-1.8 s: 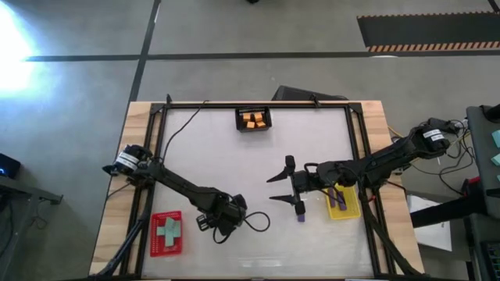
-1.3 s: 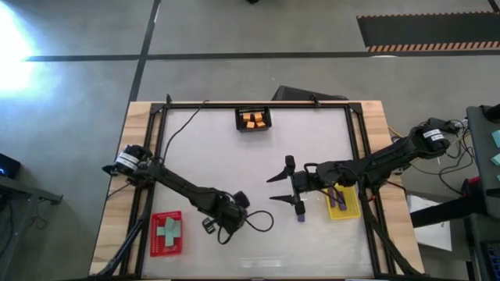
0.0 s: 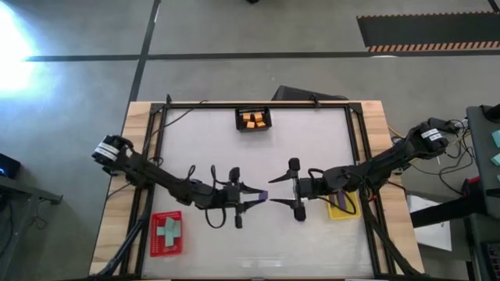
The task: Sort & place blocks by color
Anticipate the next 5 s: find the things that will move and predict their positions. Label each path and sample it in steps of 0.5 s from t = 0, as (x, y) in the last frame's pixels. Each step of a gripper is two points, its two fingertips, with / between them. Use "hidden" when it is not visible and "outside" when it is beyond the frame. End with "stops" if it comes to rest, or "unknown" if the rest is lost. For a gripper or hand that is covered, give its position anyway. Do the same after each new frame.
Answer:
purple block: (263, 196) (273, 194) (273, 192) (273, 193) (273, 192) hidden (342, 199) stops
robot's left gripper: (264, 192)/(265, 198) (273, 191)/(274, 197) (273, 189)/(274, 196) (272, 186)/(275, 198) (263, 186)/(266, 202) (258, 184)/(261, 201) (257, 185)/(261, 202) (257, 185)/(260, 201) (254, 178)/(257, 195) (253, 178)/(255, 195) (249, 176)/(251, 193)
robot's right gripper: (269, 199)/(268, 183) (269, 198)/(268, 184) (269, 194)/(269, 189) (269, 195)/(269, 189) (272, 191)/(272, 186) (323, 188)/(325, 185) (335, 196)/(340, 190) (322, 197)/(328, 190) (294, 207)/(301, 201) (289, 210)/(296, 204) (291, 211)/(298, 204)

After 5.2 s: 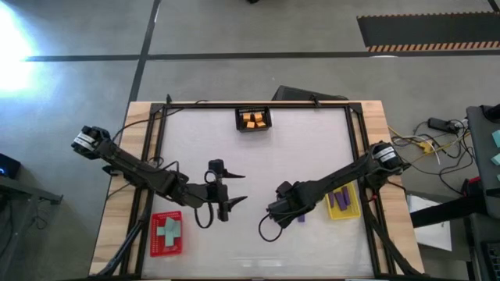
purple block: (301, 212) hidden hidden hidden hidden hidden hidden (341, 206) stops
robot's left gripper: (245, 177)/(247, 195) (235, 173)/(238, 191) (234, 172)/(237, 190) stops
robot's right gripper: (291, 211)/(298, 204) (297, 214)/(306, 207) (297, 216)/(306, 209) (296, 216)/(302, 212) (295, 216)/(296, 215) (322, 200)/(323, 199) (338, 197)/(340, 197) (336, 198)/(342, 196) (303, 187)/(306, 183) (267, 180)/(268, 178) (268, 168)/(268, 168)

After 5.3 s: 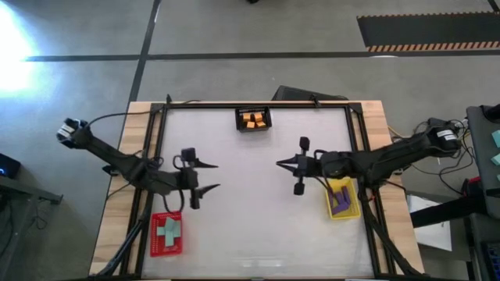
robot's left gripper: (218, 167)/(220, 183) (200, 163)/(201, 167) (186, 156)/(186, 157) (187, 158)/(187, 158) (193, 163)/(193, 163) stops
robot's right gripper: (275, 163)/(275, 163) (291, 157)/(291, 157) (304, 155)/(304, 155) (314, 154)/(314, 154) (317, 156)/(317, 156) (315, 158)/(315, 158) (313, 161)/(313, 161) stops

